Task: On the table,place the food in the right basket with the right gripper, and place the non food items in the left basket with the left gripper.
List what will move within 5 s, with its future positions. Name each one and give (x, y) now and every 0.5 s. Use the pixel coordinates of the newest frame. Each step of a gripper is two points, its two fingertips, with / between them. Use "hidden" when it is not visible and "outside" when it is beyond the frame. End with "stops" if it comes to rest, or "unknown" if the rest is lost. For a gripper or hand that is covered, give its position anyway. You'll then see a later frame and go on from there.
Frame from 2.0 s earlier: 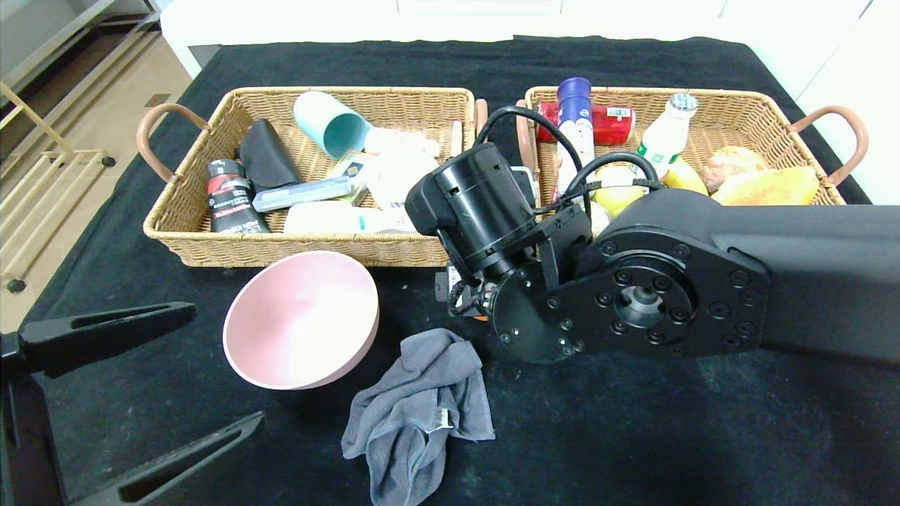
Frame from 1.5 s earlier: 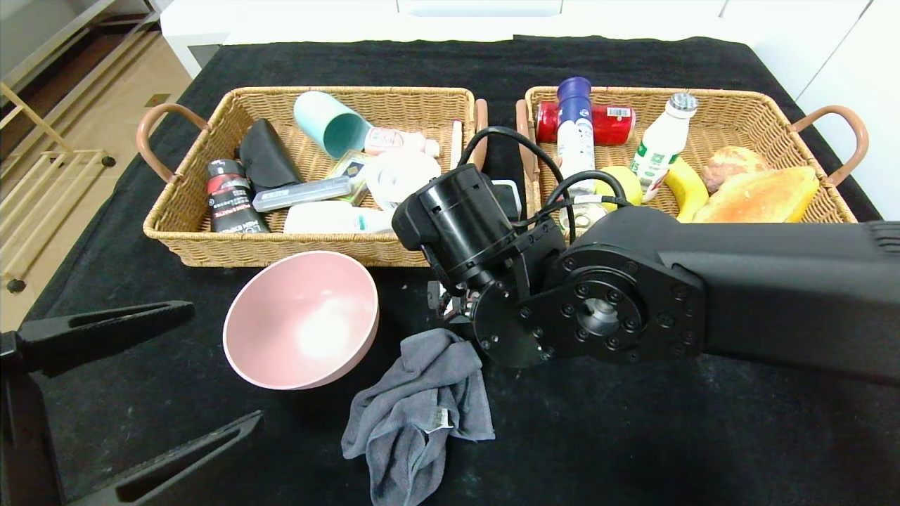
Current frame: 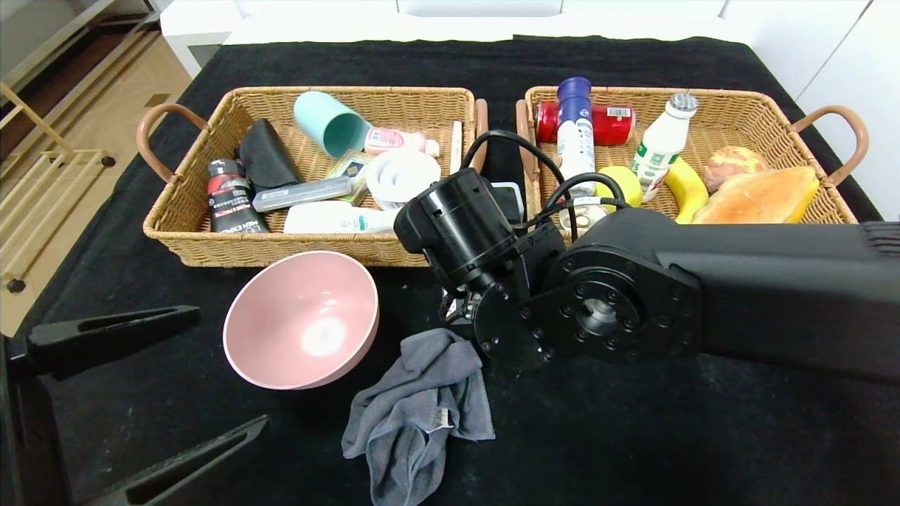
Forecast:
orange: hidden hidden hidden (615, 232) (614, 213) (614, 193) (613, 173) (600, 184) (586, 201) (577, 199) (572, 195)
robot's right gripper: (463, 285)/(518, 283) (474, 285)/(536, 280) (521, 263)/(588, 261) (576, 225)/(642, 225) (600, 192)/(663, 194) (601, 161)/(660, 166) (588, 161)/(643, 167) (578, 164)/(645, 171) (574, 164)/(649, 171) (571, 159)/(651, 167) (560, 173)/(649, 177)

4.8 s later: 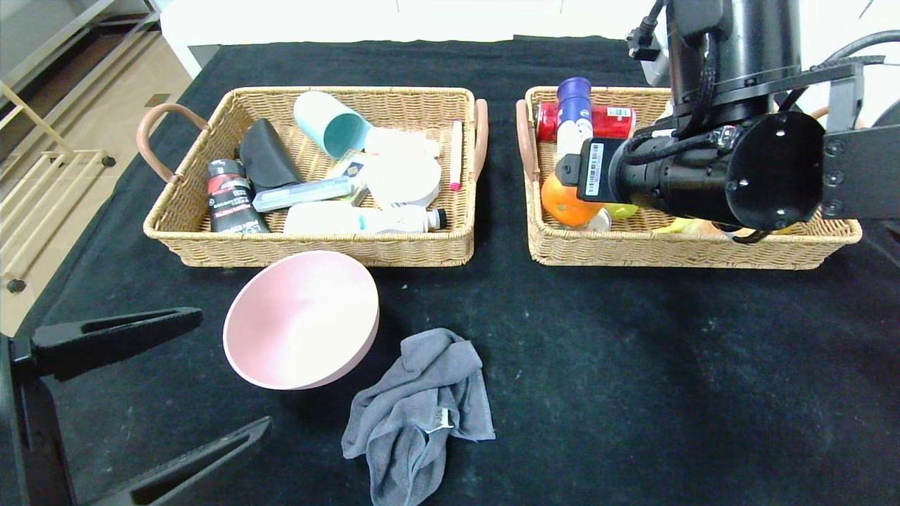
robot's left gripper: (200, 319)/(260, 428) (203, 320)/(262, 429) (204, 320)/(263, 428) (203, 319)/(263, 426) (203, 316)/(266, 417) (199, 306)/(267, 400) (188, 293)/(261, 382) (144, 313)/(234, 369) (128, 327)/(224, 345) (163, 329)/(253, 340) (194, 327)/(280, 328)
robot's right gripper: (564, 168)/(647, 174) (563, 186)/(656, 187) (558, 241)/(647, 213) (565, 400)/(623, 307) (581, 443)/(624, 334) (612, 425)/(651, 330) (623, 420)/(662, 327) (626, 417)/(665, 327) (628, 407)/(669, 323) (630, 398)/(672, 318) (631, 396)/(673, 315)

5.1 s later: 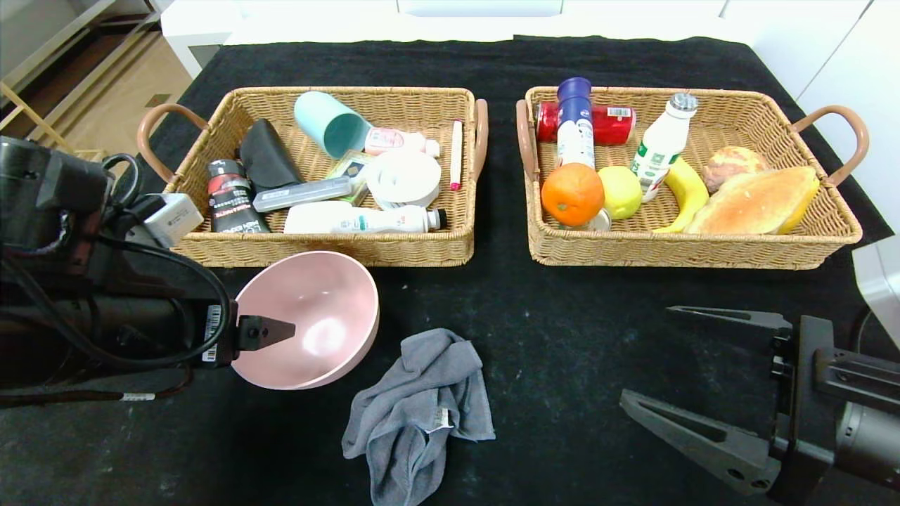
pink bowl: (301, 320) (301, 320) (301, 320) (306, 325) (313, 330) (312, 330) (311, 330) (296, 347) (272, 280) (248, 207) (267, 139)
robot's left gripper: (200, 328)/(285, 329) (217, 333)/(298, 334) (225, 331)/(305, 331) (249, 333)/(281, 333) (259, 337)/(266, 337) (257, 337)/(264, 337) (256, 339)/(263, 339) (243, 339)/(250, 339) (205, 319)/(213, 319) (188, 214)/(195, 212) (212, 151)/(219, 149)
robot's right gripper: (631, 396)/(673, 315) (631, 396)/(673, 315) (630, 396)/(673, 315) (629, 397)/(671, 317) (629, 398)/(670, 318) (629, 397)/(671, 318) (628, 397)/(671, 318) (634, 386)/(676, 309) (637, 362)/(682, 295) (637, 349)/(683, 289) (642, 340)/(688, 282)

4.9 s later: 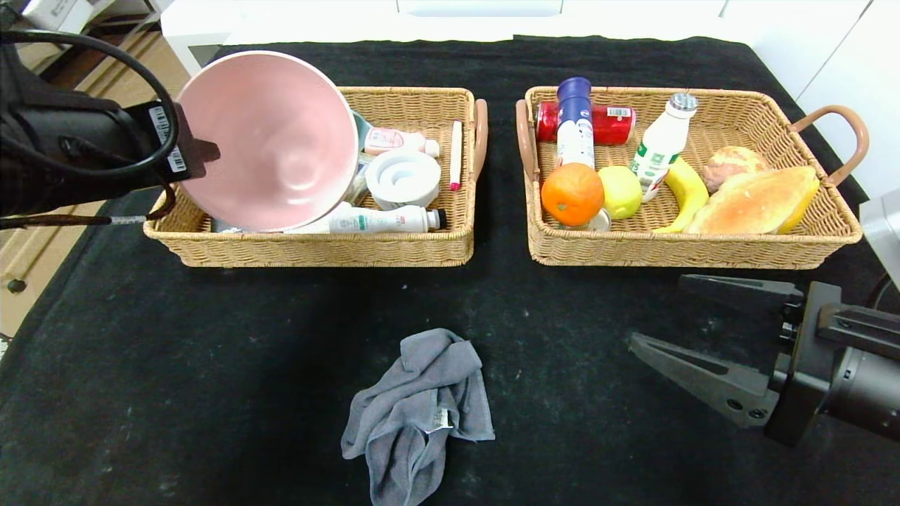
pink bowl: (264, 142) (284, 120) (305, 135) (318, 149) stops
robot's left gripper: (207, 155)/(214, 153) (231, 124)/(238, 122) (238, 132)/(244, 130) (223, 145)/(269, 133) (211, 151)/(275, 135) (220, 172)/(296, 159) (280, 236)/(361, 242) (324, 326)/(406, 367) (352, 374)/(430, 433) (363, 377)/(441, 436) (370, 388)/(445, 446)
robot's right gripper: (641, 340)/(688, 283) (647, 335)/(693, 278) (651, 330)/(698, 274) (652, 328)/(699, 273) (652, 328)/(699, 273) (654, 325)/(701, 272) (653, 326)/(701, 272) (657, 320)/(704, 268) (659, 318)/(707, 266) (656, 320)/(704, 269) (654, 325)/(702, 272)

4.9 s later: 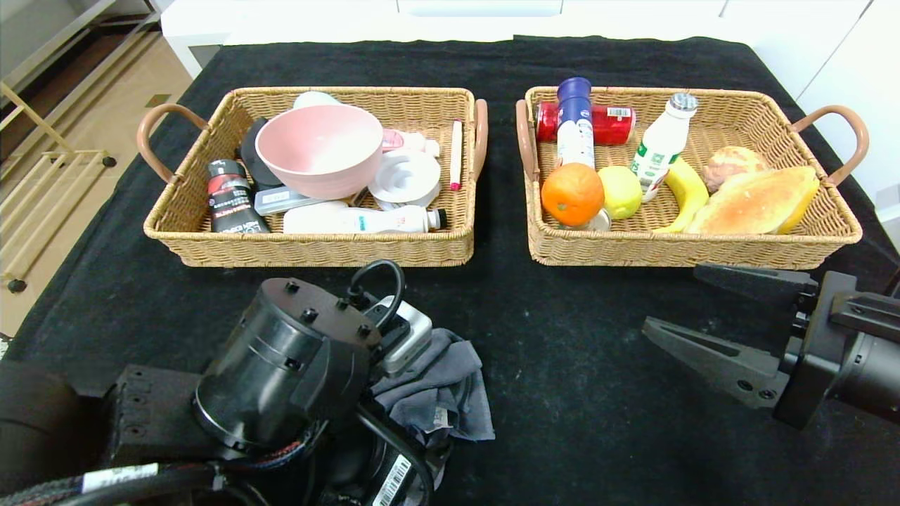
gray cloth: (418, 412) (418, 412) (418, 412) (426, 406) (427, 405) (428, 402) (429, 365) (385, 305) (302, 234) (251, 192) (204, 154)
robot's left gripper: (369, 386)/(444, 445) (372, 396)/(445, 455) (374, 400)/(441, 454) (399, 420)/(415, 433) (403, 425)/(411, 431) (403, 426)/(411, 433) (411, 390)/(420, 396) (372, 340)/(382, 345) (298, 266)/(309, 267) (237, 219)/(248, 220) (193, 190)/(203, 189)

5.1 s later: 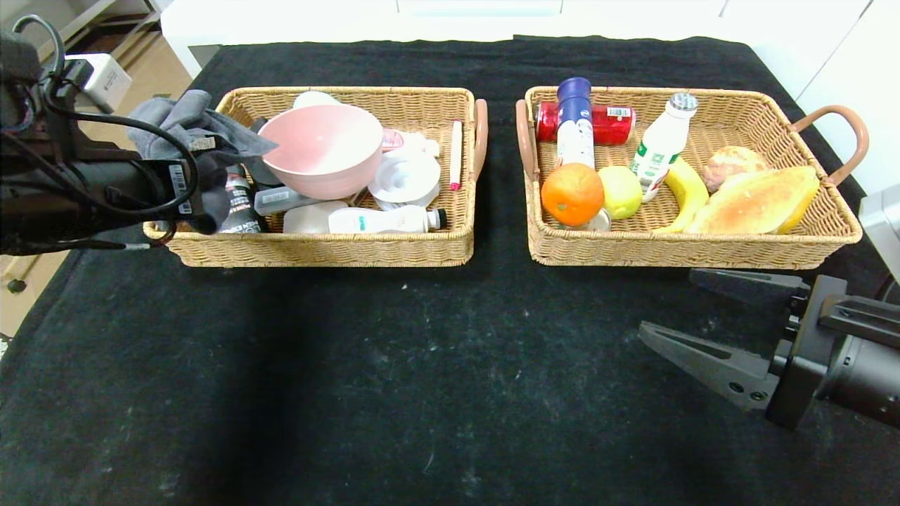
gray cloth: (198, 149) (209, 143) (218, 152) (227, 181) stops
robot's left gripper: (191, 187)/(200, 187) (204, 172)/(214, 172) (198, 175)/(229, 174) (184, 181)/(244, 178) (177, 183)/(249, 180) (156, 198)/(237, 196) (127, 221)/(218, 219) (106, 253)/(206, 260) (3, 329)/(113, 353) outside outside
robot's right gripper: (649, 328)/(697, 276) (649, 327)/(697, 276) (649, 327)/(697, 276) (649, 328)/(697, 276) (648, 329)/(696, 277) (647, 330)/(695, 279) (646, 329)/(694, 278) (658, 329)/(710, 278) (742, 374)/(801, 319) outside outside

